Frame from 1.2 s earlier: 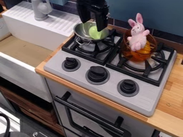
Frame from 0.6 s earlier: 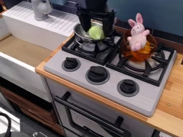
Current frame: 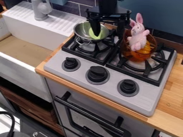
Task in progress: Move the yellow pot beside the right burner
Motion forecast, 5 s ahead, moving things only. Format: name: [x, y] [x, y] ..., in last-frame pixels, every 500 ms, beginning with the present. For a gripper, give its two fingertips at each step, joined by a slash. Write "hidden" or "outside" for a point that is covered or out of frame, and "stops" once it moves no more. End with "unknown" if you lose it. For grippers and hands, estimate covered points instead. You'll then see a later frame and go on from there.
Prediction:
translucent yellow pot: [139, 46] [139, 46] [139, 46] [139, 46] [139, 46] [138, 46] [134, 50] [128, 57] [122, 61] [119, 61] [119, 61]
pink plush bunny: [138, 35] [138, 34] [139, 34] [139, 34] [139, 35] [138, 36] [135, 39] [130, 45] [123, 50] [120, 50] [121, 51]
toy croissant: [141, 50] [141, 50] [141, 50] [141, 50] [141, 50] [140, 50] [137, 54] [131, 60] [124, 65] [122, 65] [121, 66]
black robot gripper: [97, 36]/[120, 39] [106, 35]/[129, 37] [109, 36]/[133, 39] [108, 40]/[131, 44] [112, 45]/[130, 47] [117, 49]/[126, 51] [114, 53]/[119, 54] [109, 57]/[114, 58] [103, 60]/[108, 61] [100, 60]/[105, 61] [96, 57]/[107, 59]

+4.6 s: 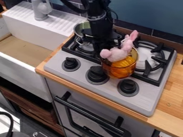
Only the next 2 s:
pink plush bunny: [120, 50] [122, 51] [124, 52] stops
toy croissant: [122, 65] [121, 66] [121, 68] stops
black robot gripper: [100, 60]/[105, 61] [95, 57]/[108, 59] [92, 51]/[110, 54] [90, 44]/[111, 48] [88, 36]/[111, 40]

